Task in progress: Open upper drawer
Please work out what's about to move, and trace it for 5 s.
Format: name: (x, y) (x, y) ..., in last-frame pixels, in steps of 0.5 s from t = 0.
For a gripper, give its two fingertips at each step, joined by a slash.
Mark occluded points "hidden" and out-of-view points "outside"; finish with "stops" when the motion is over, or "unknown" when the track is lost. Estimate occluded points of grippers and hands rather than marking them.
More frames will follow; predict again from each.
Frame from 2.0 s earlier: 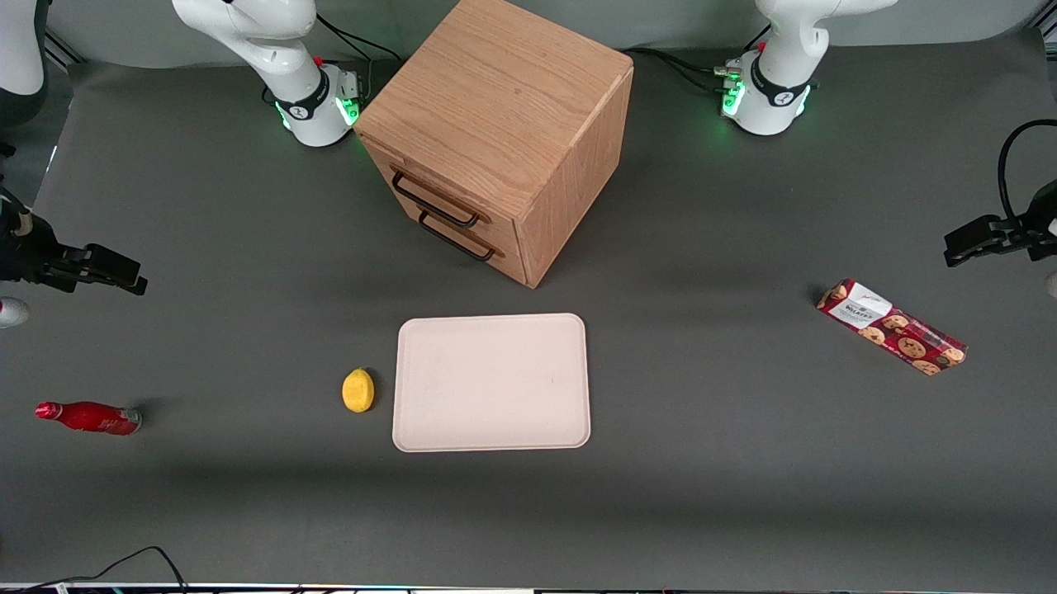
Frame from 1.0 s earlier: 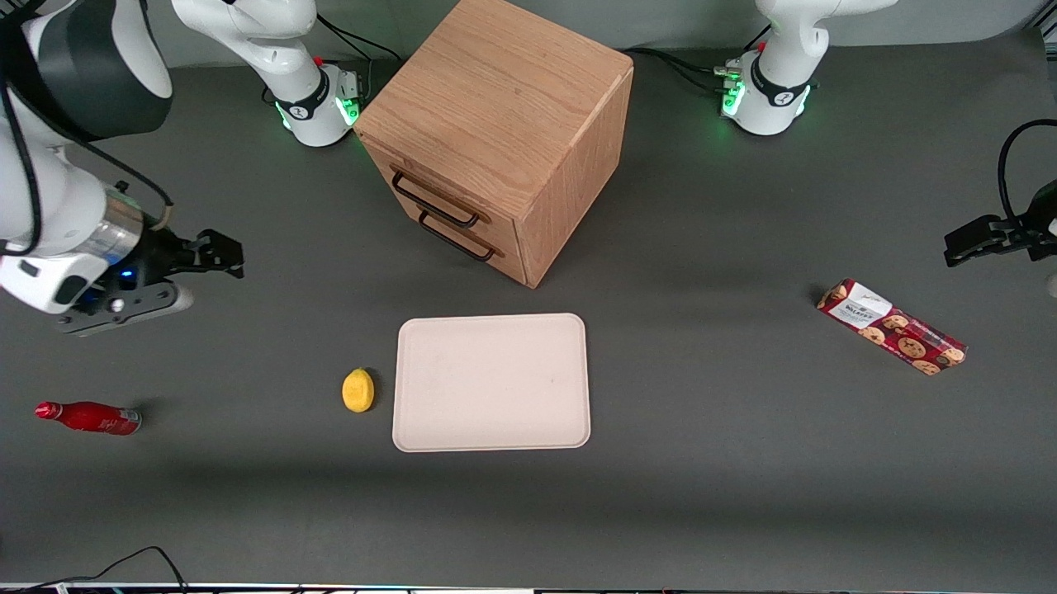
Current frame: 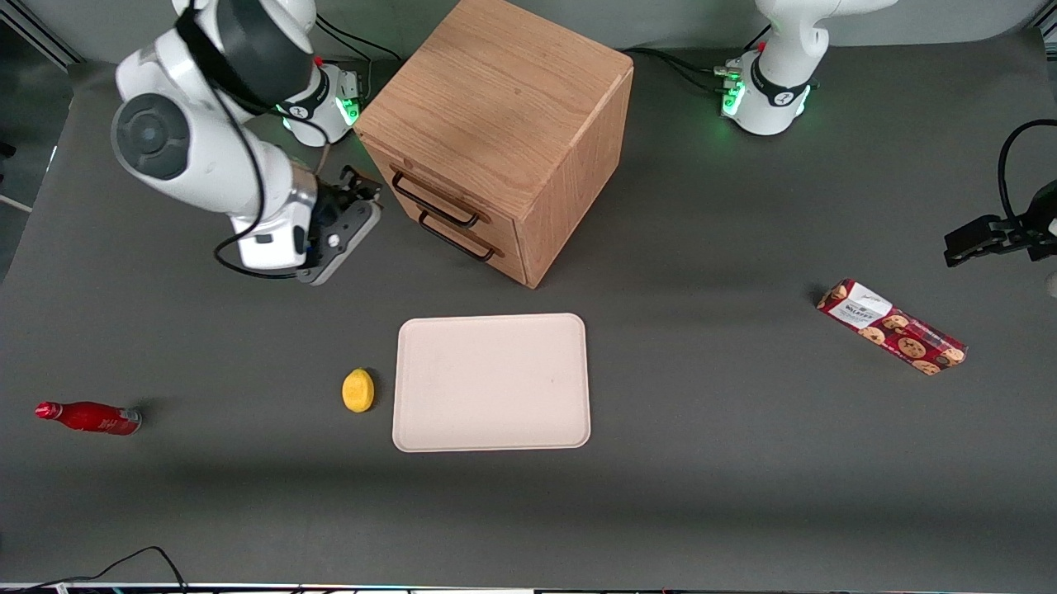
gripper: (338, 250)/(376, 207) (379, 246)/(415, 206) (389, 244)/(423, 205) (397, 243)/(431, 205) (397, 243)/(431, 205) (390, 238)/(424, 200) (339, 236)/(379, 196) (203, 216)/(256, 181) (273, 233)/(324, 200) (356, 234)/(397, 197) (383, 241)/(420, 204)

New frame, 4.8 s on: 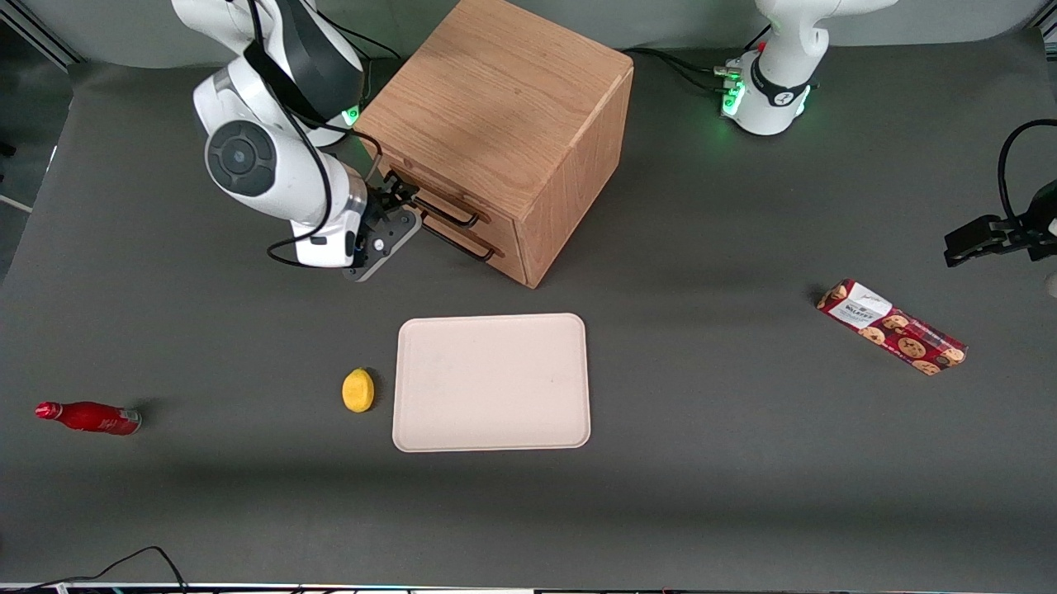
gripper: (374, 241)/(412, 204) (393, 239)/(429, 203) (398, 242)/(433, 205) (402, 243)/(436, 207) (402, 244)/(436, 207) (375, 242)/(413, 205) (250, 242)/(301, 211) (76, 217)/(134, 204) (22, 212)/(88, 208) (173, 233)/(230, 212) (302, 235)/(348, 201)

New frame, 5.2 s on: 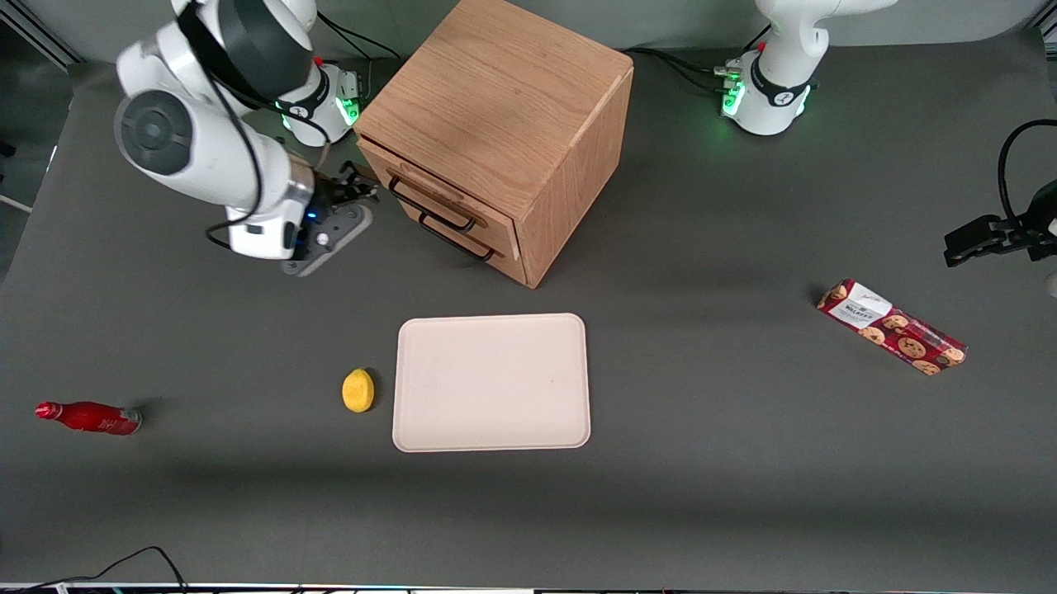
wooden upper drawer with black handle: (486, 144) (486, 144) (486, 144) (484, 145) (482, 148) (475, 158) (462, 175) (448, 191) (435, 208) (422, 224) (414, 234)
gripper: (332, 235)/(375, 199) (378, 242)/(415, 205) (400, 245)/(433, 208) (406, 249)/(439, 213) (409, 253)/(442, 217) (402, 264)/(436, 229) (382, 284)/(418, 251) (364, 303)/(403, 271) (345, 326)/(385, 295) (334, 339)/(375, 308) (322, 350)/(364, 320)

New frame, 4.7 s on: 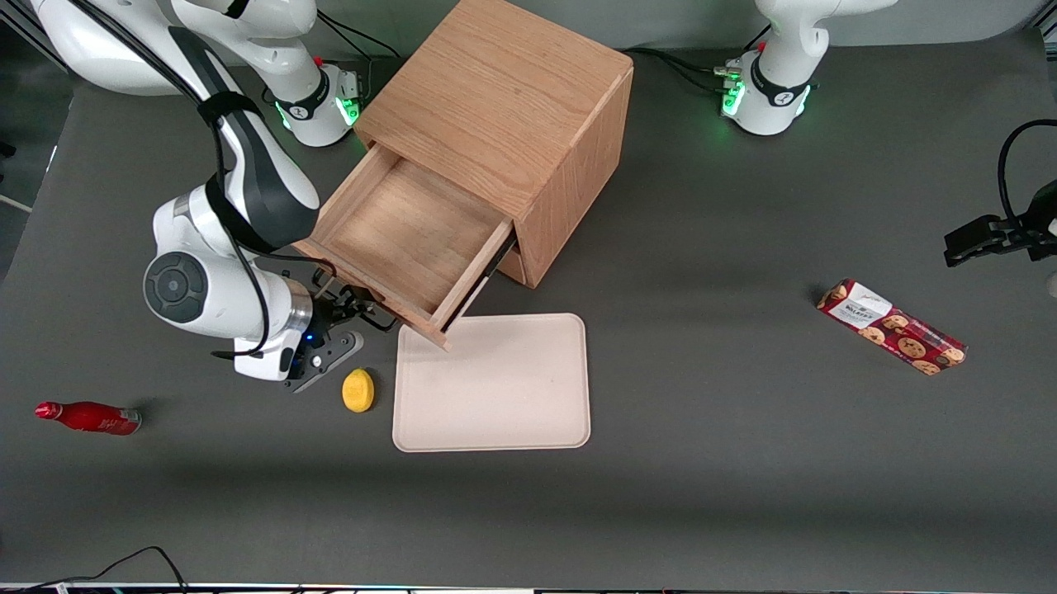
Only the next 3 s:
wooden upper drawer with black handle: (418, 229) (412, 236) (406, 242) (404, 245) stops
gripper: (328, 344)/(370, 313) (318, 353)/(360, 323) (309, 356)/(352, 326) (303, 356)/(346, 325) (279, 347)/(325, 315) (147, 325)/(210, 310) (73, 296)/(139, 302)

